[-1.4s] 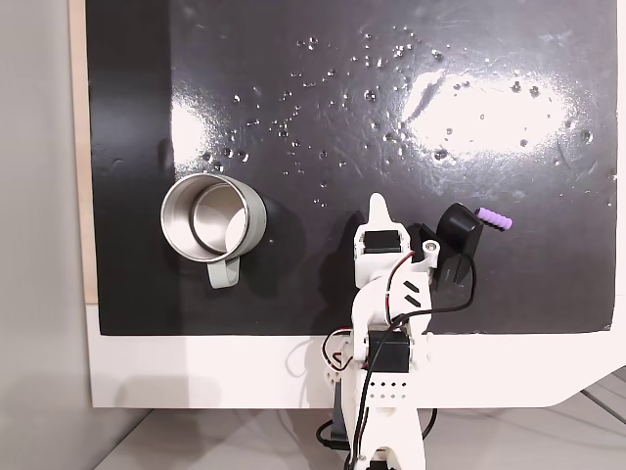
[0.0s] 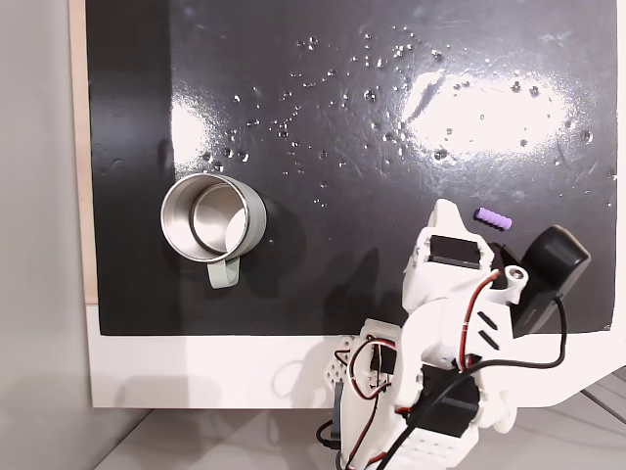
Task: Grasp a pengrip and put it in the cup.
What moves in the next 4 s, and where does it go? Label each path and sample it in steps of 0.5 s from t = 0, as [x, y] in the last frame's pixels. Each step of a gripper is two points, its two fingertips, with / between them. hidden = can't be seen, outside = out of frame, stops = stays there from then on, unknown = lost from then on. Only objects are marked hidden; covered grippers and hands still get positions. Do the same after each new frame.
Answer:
purple pen grip: [493, 218] [493, 218] [493, 218] [493, 218] [490, 227] [486, 236] [480, 186] hidden hidden
gripper: [442, 211]/[443, 211] [492, 227]/[492, 227] [490, 231]/[505, 209] [489, 230]/[505, 204] [478, 243]/[492, 218] [482, 244]/[482, 243] [478, 195]/[478, 195] [337, 162]/[337, 162] [241, 200]/[241, 200]

